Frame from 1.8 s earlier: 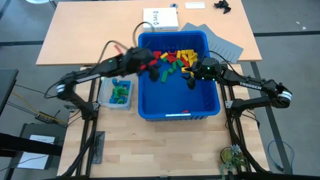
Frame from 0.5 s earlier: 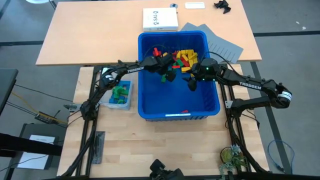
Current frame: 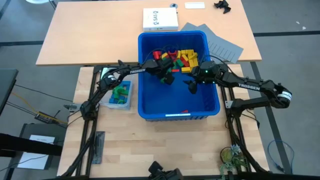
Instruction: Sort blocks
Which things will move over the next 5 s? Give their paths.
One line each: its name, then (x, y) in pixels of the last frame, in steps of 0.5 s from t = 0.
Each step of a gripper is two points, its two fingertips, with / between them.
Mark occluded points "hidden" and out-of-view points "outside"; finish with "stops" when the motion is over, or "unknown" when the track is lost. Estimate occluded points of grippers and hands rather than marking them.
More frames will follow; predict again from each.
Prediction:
blue plastic bin: (178, 75) (178, 75) (178, 75) (178, 75) (178, 75) (178, 75) (178, 75) (178, 75) (178, 75) (178, 75) (185, 78)
long green block: (164, 77) hidden hidden hidden hidden (115, 91) stops
green block: (174, 65) (174, 65) (173, 66) (173, 67) (173, 66) (173, 66) (173, 66) (173, 66) hidden (170, 69) (168, 66)
green cylinder block: (170, 71) (170, 71) (173, 71) (174, 71) (174, 71) (174, 71) hidden hidden hidden hidden (177, 71)
red cylinder block: (185, 112) (185, 112) (185, 112) (185, 112) (185, 112) (185, 112) (185, 112) (185, 112) (185, 112) (185, 112) (196, 110)
robot's left gripper: (161, 75)/(167, 79) (162, 76)/(165, 78) (164, 67)/(167, 70) (154, 57)/(157, 60) (123, 67)/(127, 70) (115, 79)/(122, 83) (123, 74)/(131, 79) (125, 73)/(133, 78) (127, 72)/(135, 77) (130, 75)/(137, 80) (149, 71)/(153, 79)
robot's right gripper: (184, 81)/(187, 75) (183, 81)/(186, 74) (183, 81)/(186, 74) (183, 81)/(187, 75) (183, 81)/(187, 75) (181, 78)/(185, 72) (171, 71)/(176, 65) (170, 73)/(175, 69) (171, 75)/(175, 72) (168, 71)/(170, 69) (170, 67)/(170, 64)

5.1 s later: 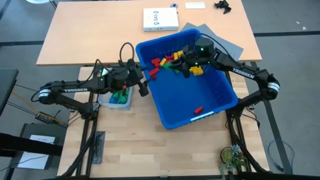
green block: (167, 66) (163, 67) (161, 71) (155, 69) (128, 77) hidden hidden hidden hidden hidden hidden
green cylinder block: (177, 71) (171, 72) (167, 73) (164, 75) (161, 75) (161, 75) (161, 75) (163, 73) stops
robot's left gripper: (150, 69)/(154, 78) (159, 66)/(164, 75) (161, 65)/(165, 74) (156, 65)/(160, 70) (128, 73)/(132, 76) (113, 81)/(121, 84) (115, 80)/(126, 84) (117, 79)/(127, 83) (119, 78)/(130, 81) stops
robot's right gripper: (169, 67)/(169, 65) (164, 69)/(164, 66) (162, 71)/(162, 69) (167, 70)/(166, 64) (174, 63)/(177, 56) (165, 70)/(168, 64) (161, 71)/(165, 67) (162, 76)/(166, 72) (166, 77)/(168, 72) (164, 80)/(164, 77) (166, 76)/(166, 72)

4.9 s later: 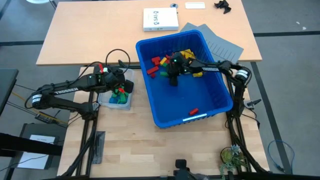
green cylinder block: (165, 74) (164, 73) (164, 71) (161, 74) (160, 75) (160, 77) (161, 76) (158, 80) (155, 83) (150, 81) (138, 79)
robot's left gripper: (121, 78)/(131, 82) (132, 75)/(141, 81) (144, 72)/(150, 80) (153, 76)/(159, 84) (155, 77)/(160, 84) (155, 79)/(161, 85) (154, 78)/(160, 85) (152, 77)/(159, 83) (155, 79)/(160, 85) (157, 80)/(159, 83) (154, 79)/(157, 82)
robot's right gripper: (165, 77)/(166, 74) (167, 70)/(168, 65) (164, 74)/(164, 70) (162, 77)/(162, 72) (161, 78)/(161, 73) (160, 81)/(160, 76) (163, 77)/(163, 73) (159, 83)/(158, 78) (156, 87)/(156, 82) (157, 87)/(156, 80) (158, 84)/(158, 76)

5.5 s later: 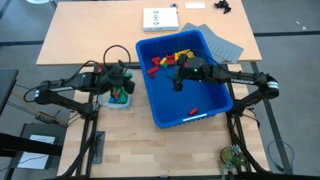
green cylinder block: (126, 76) hidden (117, 100) (117, 100) (117, 100) (117, 100) (117, 100) (117, 100) hidden hidden hidden
green block: hidden hidden (178, 66) (178, 68) (177, 71) (176, 71) (175, 74) (174, 77) (172, 84) (171, 91) (169, 95)
robot's left gripper: (128, 74)/(132, 77) (113, 83)/(120, 85) (121, 77)/(131, 81) (124, 77)/(134, 81) (125, 77)/(135, 81) (125, 77)/(135, 81) (124, 78)/(134, 82) (154, 78)/(158, 89) (168, 85)/(170, 96) (172, 90)/(173, 101) (174, 92)/(174, 101)
robot's right gripper: (165, 76)/(167, 65) (166, 75)/(168, 66) (172, 67)/(176, 60) (177, 67)/(179, 62) (177, 75)/(178, 71) (174, 75)/(176, 69) (174, 74)/(174, 71) (172, 82)/(171, 79) (171, 94)/(169, 91) (170, 98)/(168, 95) (170, 99)/(168, 96)

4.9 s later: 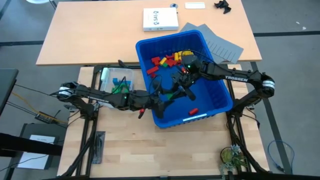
green block: (170, 96) (165, 91) (160, 85) (148, 83) (131, 84) (124, 85) (124, 86) stops
robot's left gripper: (174, 92)/(174, 102) (174, 92)/(174, 98) (163, 81)/(166, 86) (149, 77)/(152, 82) (128, 80)/(132, 83) (118, 82)/(122, 85) (115, 86)/(121, 88) (118, 85)/(127, 89) (119, 85)/(128, 89) (119, 84)/(128, 88) (143, 76)/(150, 85)
robot's right gripper: (170, 99)/(168, 95) (170, 102)/(166, 96) (176, 81)/(173, 74) (174, 69)/(175, 61) (172, 70)/(173, 64) (173, 69)/(174, 63) (175, 70)/(176, 63) (181, 75)/(182, 67) (180, 77)/(181, 71) (181, 76)/(181, 73) (175, 74)/(175, 71)

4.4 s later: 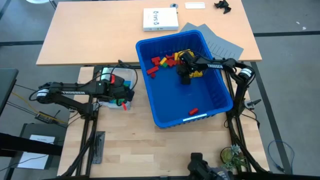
green cube block: hidden hidden hidden (164, 86) (163, 85) (147, 78) (134, 67) (128, 69) (123, 78) hidden hidden
robot's left gripper: (119, 85)/(128, 89) (138, 77)/(146, 85) (159, 81)/(164, 92) (164, 82)/(169, 91) (165, 83)/(167, 87) (145, 74)/(150, 77) (125, 62)/(131, 64) (137, 67)/(142, 70) (118, 80)/(122, 82) (114, 86)/(119, 87) (114, 84)/(122, 87)
robot's right gripper: (181, 76)/(181, 72) (176, 74)/(176, 70) (169, 82)/(167, 79) (164, 88)/(163, 85) (164, 88)/(162, 84) (166, 79)/(165, 71) (170, 65)/(173, 56) (167, 69)/(170, 62) stops

